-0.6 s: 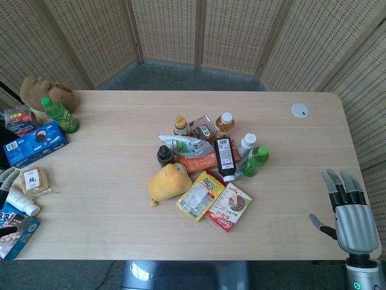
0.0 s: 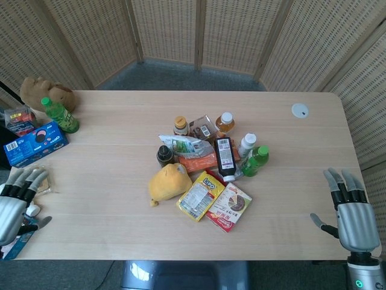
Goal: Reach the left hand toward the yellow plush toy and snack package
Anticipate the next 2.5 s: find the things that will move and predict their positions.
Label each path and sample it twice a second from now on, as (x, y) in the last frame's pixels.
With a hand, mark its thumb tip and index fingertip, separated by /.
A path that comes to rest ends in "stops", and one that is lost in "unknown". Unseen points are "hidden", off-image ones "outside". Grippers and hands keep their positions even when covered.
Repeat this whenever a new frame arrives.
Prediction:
yellow plush toy: (169, 183) (169, 183) (169, 183) (170, 184) (175, 185) (179, 186)
left robot hand: (51, 217)/(47, 172) (110, 199)/(129, 177) (148, 193)/(168, 177) (168, 193)/(186, 175) (176, 196)/(191, 180) (177, 197)/(192, 181)
right robot hand: (312, 214)/(325, 171) (314, 214)/(330, 170) (316, 213)/(334, 169) (318, 213)/(336, 169) (317, 214)/(336, 170) (315, 215)/(332, 171)

